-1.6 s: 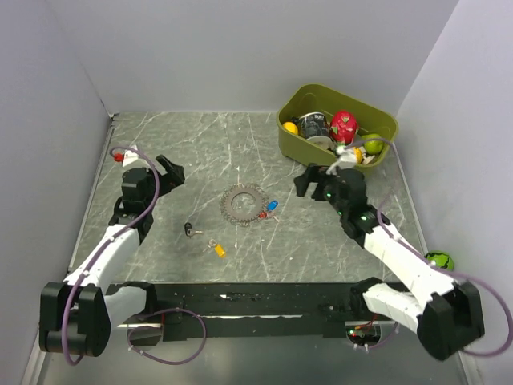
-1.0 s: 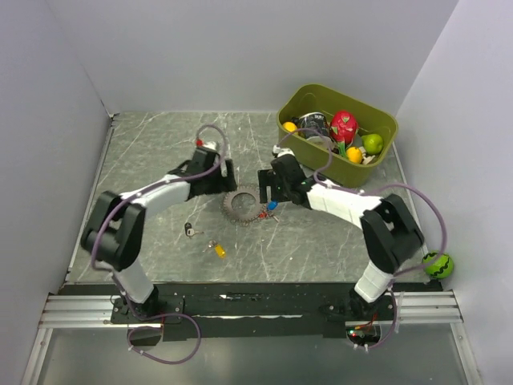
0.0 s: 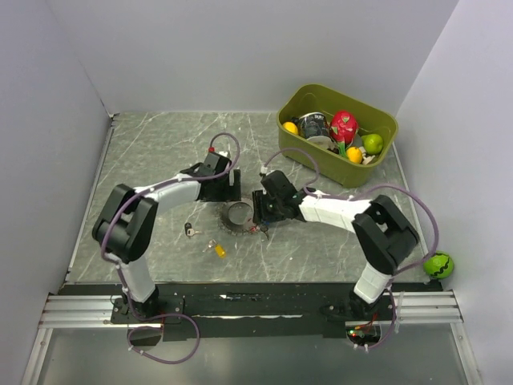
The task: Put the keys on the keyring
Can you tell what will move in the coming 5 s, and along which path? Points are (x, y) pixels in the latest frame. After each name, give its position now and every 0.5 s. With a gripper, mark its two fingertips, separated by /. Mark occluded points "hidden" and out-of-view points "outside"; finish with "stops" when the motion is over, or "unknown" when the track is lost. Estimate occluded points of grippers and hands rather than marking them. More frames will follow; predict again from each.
large metal keyring disc with red and blue tags: (240, 214) (240, 213) (240, 213) (245, 212) (245, 212) (247, 211) (249, 210) (252, 211) (249, 212) (245, 215) (245, 216)
robot's left gripper: (216, 199)/(239, 199) (202, 202)/(224, 199) (216, 221)/(229, 217) (218, 214)/(229, 211) (221, 222)/(231, 219) (229, 212)/(236, 210) (224, 209)/(237, 206) (240, 219)/(249, 217) (235, 221)/(246, 219) (227, 218)/(238, 217) (225, 229)/(234, 227)
robot's right gripper: (254, 221)/(267, 219) (253, 212)/(269, 208) (254, 220)/(266, 217) (253, 220)/(265, 217) (257, 219)/(267, 216) (253, 230)/(256, 229) (256, 220)/(261, 219) (269, 219)/(273, 218) (258, 228)/(262, 227) (257, 229)/(265, 227) (258, 225)/(267, 222)

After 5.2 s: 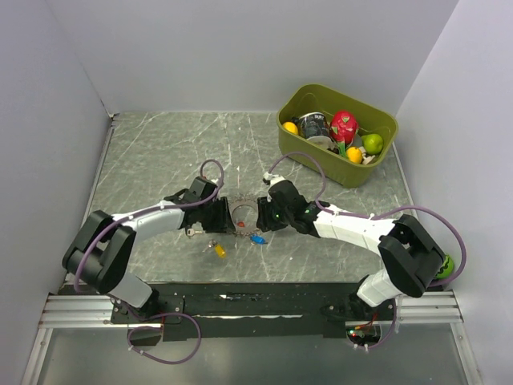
large metal keyring disc with red and blue tags: (245, 216) (245, 213) (249, 208) (260, 222) (265, 229) stops
robot's left gripper: (226, 231)/(234, 230) (231, 229)/(232, 229) (230, 214)/(230, 214) (244, 217)/(244, 217) (234, 221)/(248, 223) (238, 223)/(243, 223) (242, 225)/(242, 225) (242, 222)/(242, 222) (245, 214)/(245, 214) (237, 221)/(246, 223) (234, 224)/(242, 225)
robot's right gripper: (258, 225)/(267, 222) (258, 226)/(267, 224) (265, 222)/(273, 220) (260, 220)/(270, 217) (257, 225)/(270, 220) (256, 227)/(268, 222) (255, 226)/(267, 221) (254, 224)/(266, 220) (253, 216)/(265, 210) (252, 220)/(265, 214) (257, 219)/(269, 215)

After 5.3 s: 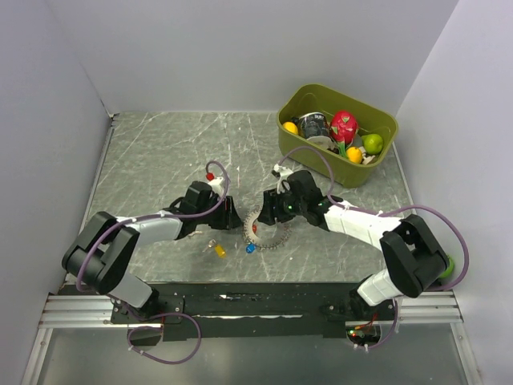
robot's left gripper: (234, 223)/(242, 224) (232, 221)/(239, 221) (237, 216)/(244, 215) (241, 217)/(246, 217) (243, 217)/(247, 217) (236, 215)/(242, 215) (235, 217)/(240, 217) (237, 216)/(241, 215) (238, 215)/(243, 215) (240, 207)/(245, 207) (241, 208)/(247, 208)
robot's right gripper: (258, 219)/(271, 215) (257, 225)/(268, 221) (254, 222)/(254, 222) (248, 226)/(248, 226) (248, 226)/(248, 226) (249, 220)/(249, 220) (251, 217)/(252, 217) (253, 218)/(254, 218) (262, 208)/(267, 208) (259, 210)/(269, 210) (257, 212)/(264, 212)

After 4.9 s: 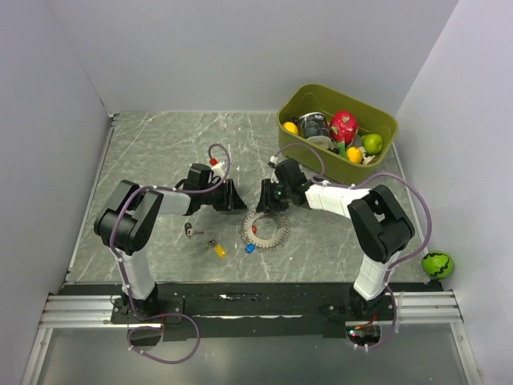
large metal keyring disc with red and blue tags: (265, 229) (265, 229) (264, 228) (263, 227) (262, 226) (261, 225) (260, 222) (259, 221) stops
robot's left gripper: (241, 208)/(246, 208) (242, 209)/(247, 209) (244, 210)/(248, 209) (245, 207)/(249, 207) (245, 205)/(249, 205) (241, 208)/(246, 207) (238, 211)/(242, 211) (231, 207)/(236, 206) (235, 205)/(240, 203) (237, 203)/(240, 203) (242, 207)/(242, 207)
robot's right gripper: (257, 211)/(264, 211) (255, 214)/(259, 214) (250, 214)/(255, 215) (246, 214)/(250, 215) (247, 212)/(249, 213) (246, 209)/(247, 209) (244, 206)/(247, 207) (244, 206)/(246, 207) stops

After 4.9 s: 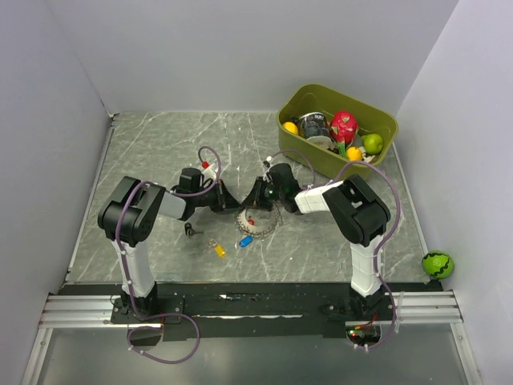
large metal keyring disc with red and blue tags: (258, 217) (258, 217) (258, 216) (258, 216) (258, 216) (255, 209) (243, 194) (262, 209) (261, 212) (260, 215) (251, 215)
robot's left gripper: (242, 207)/(242, 207) (239, 204)/(241, 204) (228, 198)/(234, 197) (235, 199)/(240, 198) (238, 206)/(240, 206) (236, 201)/(236, 201) (243, 184)/(243, 184) (253, 191)/(253, 191) (255, 198)/(255, 198) (255, 201)/(255, 201) (256, 203)/(256, 203)
robot's right gripper: (242, 205)/(243, 205) (240, 203)/(244, 204) (242, 204)/(244, 204) (244, 205)/(244, 205) (244, 205)/(244, 205) (247, 208)/(248, 209) (253, 181)/(266, 177) (258, 193)/(263, 186) (259, 199)/(263, 190) (259, 202)/(261, 193) (255, 205)/(255, 202)

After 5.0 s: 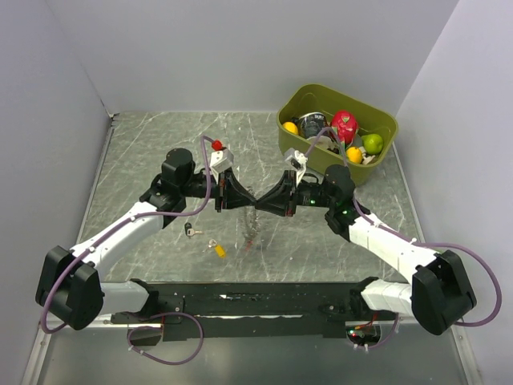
large metal keyring disc with red and blue tags: (251, 215) (257, 214) (260, 214) (258, 214) (249, 215) (251, 214) (256, 212) (256, 211) (257, 211) (259, 209) (270, 205)
robot's left gripper: (256, 203)/(256, 203) (255, 202)/(255, 202) (256, 197)/(257, 200) (256, 193)/(256, 197) (251, 190)/(253, 196) (253, 194)/(253, 194) (252, 198)/(252, 198) (252, 199)/(252, 199) (253, 199)/(253, 199) (246, 182)/(250, 195) (249, 186)/(248, 198)
robot's right gripper: (255, 205)/(255, 203) (253, 204)/(253, 204) (254, 201)/(254, 201) (255, 201)/(255, 201) (255, 202)/(255, 202) (256, 201)/(256, 201) (258, 202)/(262, 188) (256, 200)/(259, 193) (255, 200)/(255, 200) (259, 193)/(259, 193) (275, 187)/(275, 187)

